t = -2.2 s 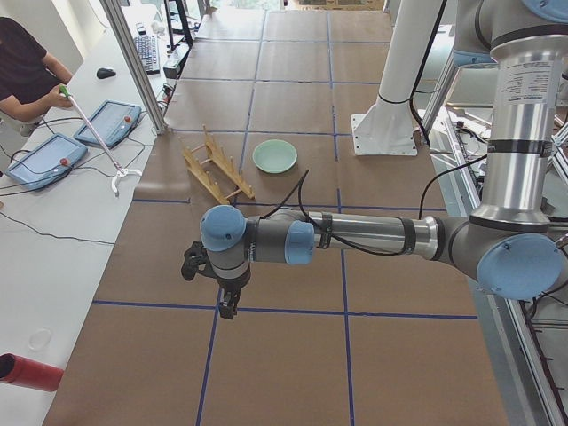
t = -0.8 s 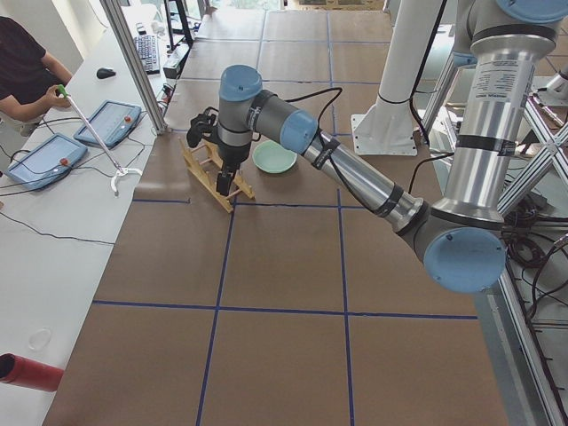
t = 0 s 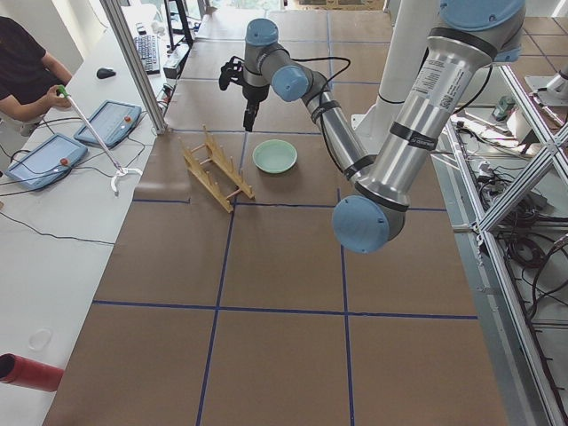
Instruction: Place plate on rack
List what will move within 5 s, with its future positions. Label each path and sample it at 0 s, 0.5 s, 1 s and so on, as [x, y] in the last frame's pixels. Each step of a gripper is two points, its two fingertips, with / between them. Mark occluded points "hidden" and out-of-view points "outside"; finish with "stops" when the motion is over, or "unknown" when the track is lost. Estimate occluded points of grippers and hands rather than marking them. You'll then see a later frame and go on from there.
light green plate: [274, 156] [274, 156] [274, 156] [274, 156] [274, 156] [274, 155] [271, 149] [268, 142] [260, 133] [233, 112] [206, 91]
robot's left gripper: [253, 128]/[259, 109] [263, 118]/[267, 102] [269, 133]/[273, 120] [271, 143]/[273, 129] [276, 150]/[278, 136] [278, 149]/[280, 138] [278, 146]/[279, 141] [278, 139]/[278, 138] [263, 114]/[264, 113] [238, 78]/[238, 77] [209, 59]/[209, 59]

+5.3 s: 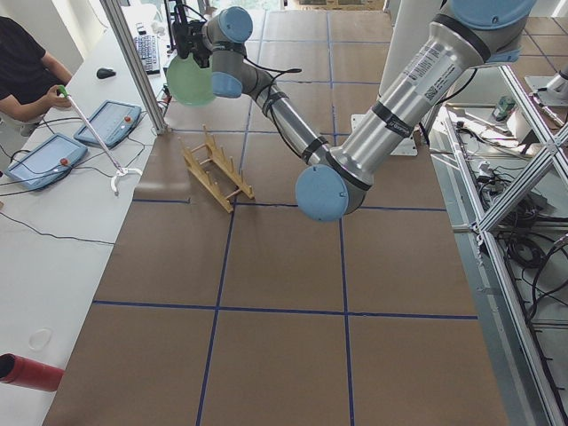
light green plate: [192, 80] [188, 91] [185, 101] [185, 111] [188, 120] [192, 129] [193, 134] stops
robot's left gripper: [191, 53]/[191, 52] [179, 59]/[179, 58] [180, 79]/[180, 78] [182, 93]/[182, 92] [186, 100]/[186, 99] [188, 107]/[188, 107] [189, 113]/[189, 113] [190, 120]/[189, 118] [195, 129]/[188, 111] [199, 130]/[195, 105] [197, 141]/[199, 115]

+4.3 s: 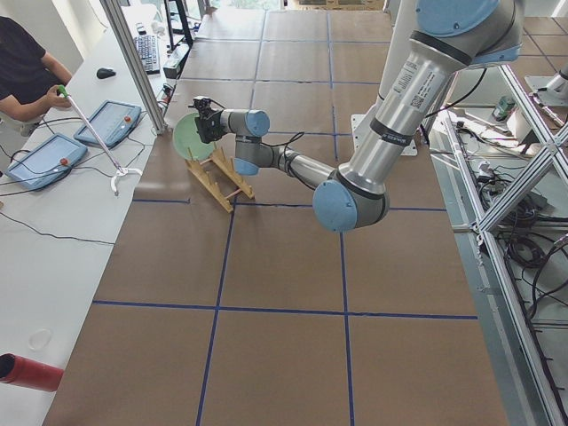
robot's left gripper: [198, 130]/[192, 107] [197, 135]/[197, 109] [191, 154]/[199, 128] [173, 176]/[190, 155] [177, 208]/[195, 188] [196, 239]/[209, 216] [209, 274]/[222, 247] [231, 298]/[243, 268] [242, 304]/[252, 274] [243, 309]/[252, 278] [243, 309]/[252, 278]

